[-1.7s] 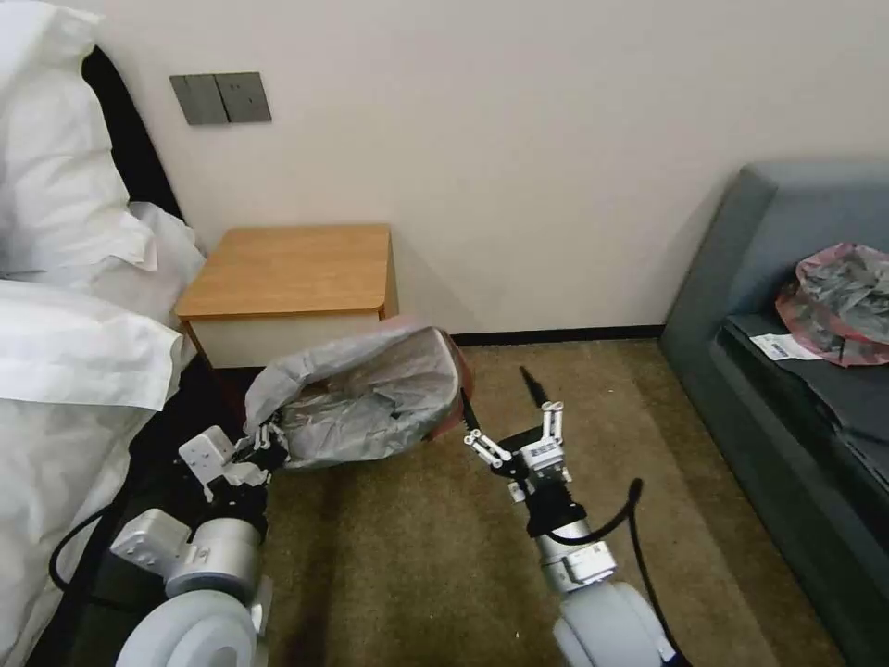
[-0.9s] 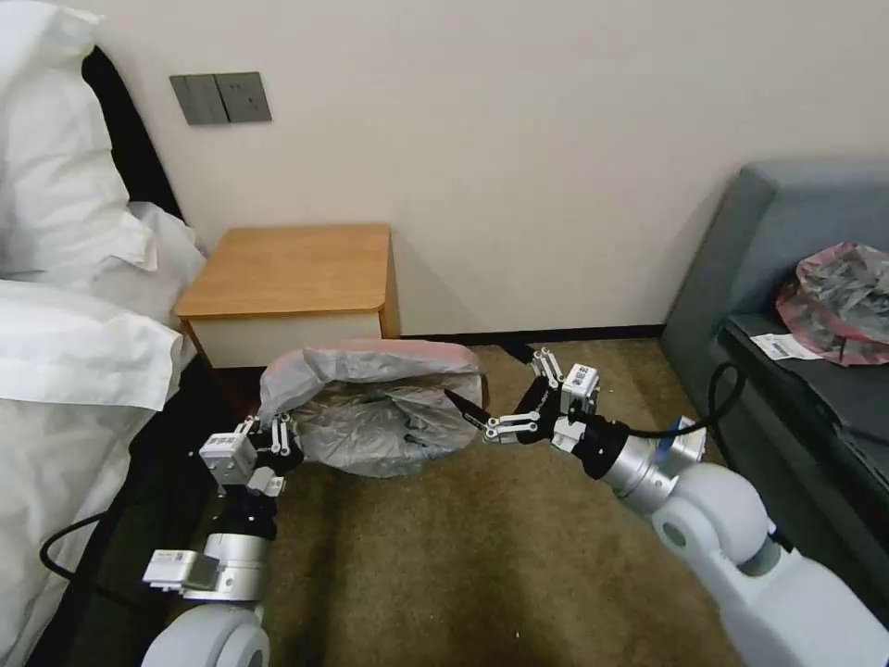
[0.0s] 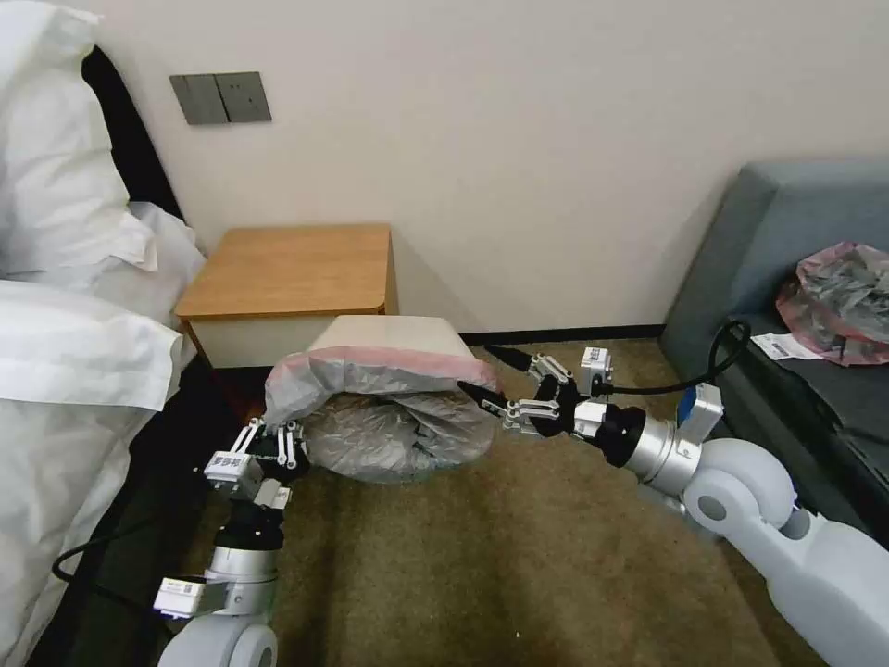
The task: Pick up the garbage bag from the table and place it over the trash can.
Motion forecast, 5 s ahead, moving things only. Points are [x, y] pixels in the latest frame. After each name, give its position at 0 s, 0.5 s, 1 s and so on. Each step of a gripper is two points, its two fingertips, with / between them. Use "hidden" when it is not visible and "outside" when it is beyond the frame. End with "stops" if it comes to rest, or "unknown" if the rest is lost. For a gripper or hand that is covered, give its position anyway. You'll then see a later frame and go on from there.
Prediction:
gray garbage bag with pink rim: [382, 411] [383, 415] [386, 418] [392, 420] [393, 421] [390, 421] [398, 422] [415, 424] [433, 427] [427, 427] [388, 428]
cream trash can: [385, 393] [387, 396] [390, 399] [396, 404] [397, 406] [394, 406] [403, 406] [421, 408] [438, 412] [429, 418] [391, 427]
robot's left gripper: [286, 371]/[293, 371] [286, 372]/[292, 372] [289, 372]/[296, 373] [297, 377]/[302, 377] [299, 377]/[304, 377] [297, 379]/[302, 379] [305, 383]/[311, 383] [315, 377]/[320, 378] [331, 381]/[336, 383] [331, 382]/[336, 384] [298, 403]/[303, 403]
robot's right gripper: [493, 348]/[466, 385] [478, 370]/[468, 384] [474, 368]/[470, 374] [466, 370]/[460, 381] [469, 365]/[455, 389] [464, 371]/[464, 371] [469, 356]/[469, 356] [484, 339]/[484, 339] [491, 329]/[491, 329] [493, 323]/[490, 327] [495, 305]/[469, 349]

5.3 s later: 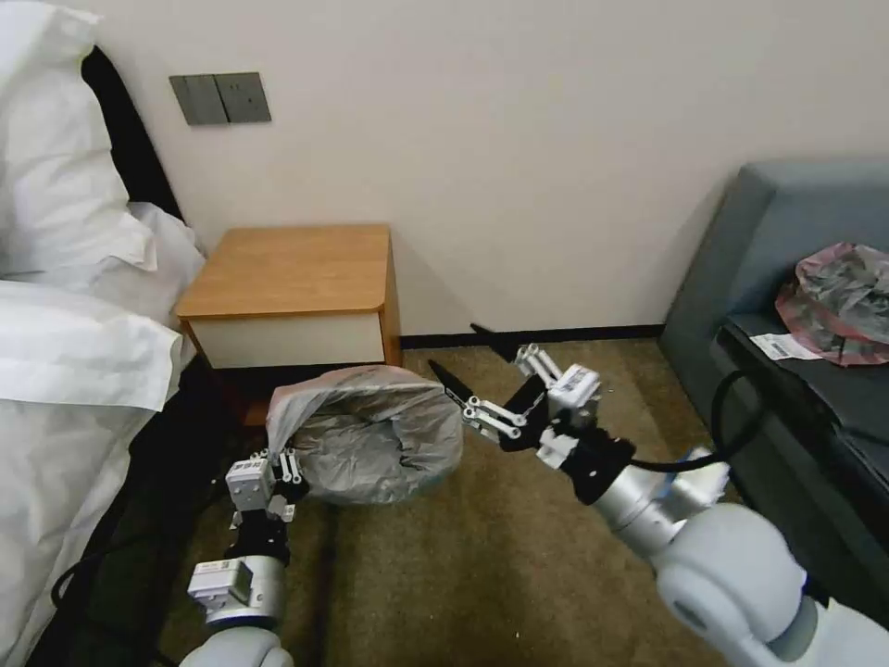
gray garbage bag with pink rim: [367, 434] [370, 442] [378, 454] [380, 454] [380, 455] [390, 458] [394, 458] [393, 458] [385, 461] [380, 468] [411, 489]
cream trash can: [371, 434] [373, 442] [380, 454] [381, 454] [381, 455] [391, 458] [395, 458] [395, 458] [386, 461] [383, 470] [413, 492]
robot's left gripper: [281, 415]/[287, 414] [290, 418]/[295, 418] [304, 427]/[309, 427] [305, 426]/[310, 426] [305, 427]/[309, 427] [316, 428]/[321, 428] [319, 428]/[324, 428] [323, 427]/[328, 427] [309, 437]/[313, 436] [298, 446]/[302, 446] [330, 474]/[333, 473]
robot's right gripper: [479, 329]/[436, 366] [437, 421]/[434, 427] [395, 434]/[394, 434] [363, 450]/[363, 450] [378, 448]/[378, 448] [378, 442]/[378, 442] [375, 444]/[375, 444] [374, 441]/[374, 441] [369, 447]/[369, 447] [402, 431]/[401, 434] [492, 296]/[452, 328]

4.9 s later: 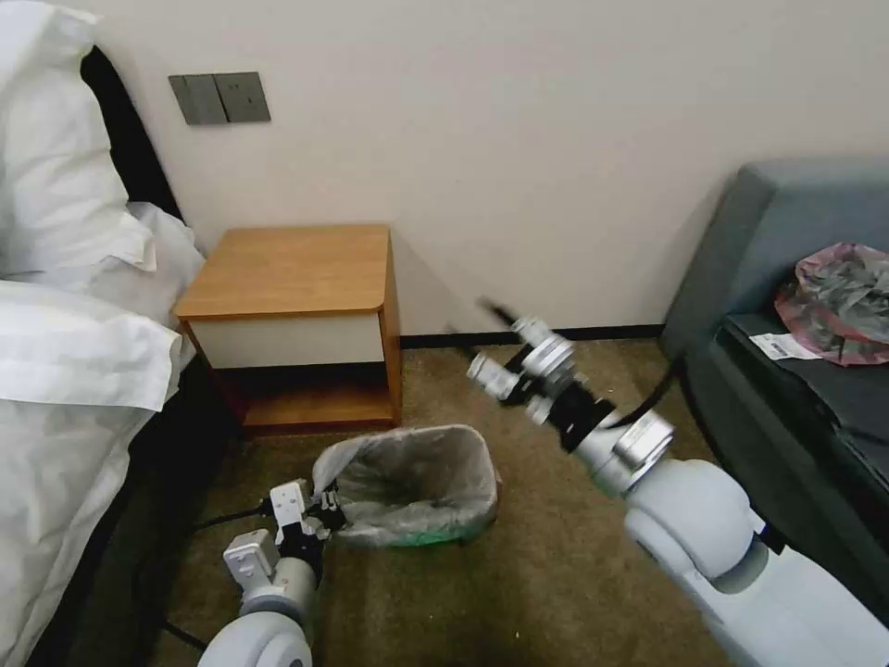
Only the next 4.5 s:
gray garbage bag with pink rim: [407, 485] [429, 507] [425, 516] [426, 511] [418, 500] stops
cream trash can: [408, 488] [429, 510] [425, 517] [426, 513] [420, 511] stops
robot's left gripper: [322, 464]/[325, 463] [352, 490]/[356, 489] [352, 495]/[356, 494] [355, 489]/[358, 489] [342, 490]/[372, 482] [318, 492]/[372, 479] [292, 444]/[349, 434] [287, 419]/[346, 416] stops
robot's right gripper: [454, 336]/[428, 366] [602, 296]/[532, 313] [573, 352]/[509, 361] [563, 361]/[502, 371] [555, 362]/[494, 375] [539, 373]/[479, 386] [530, 383]/[470, 395] [540, 409]/[481, 421] stops

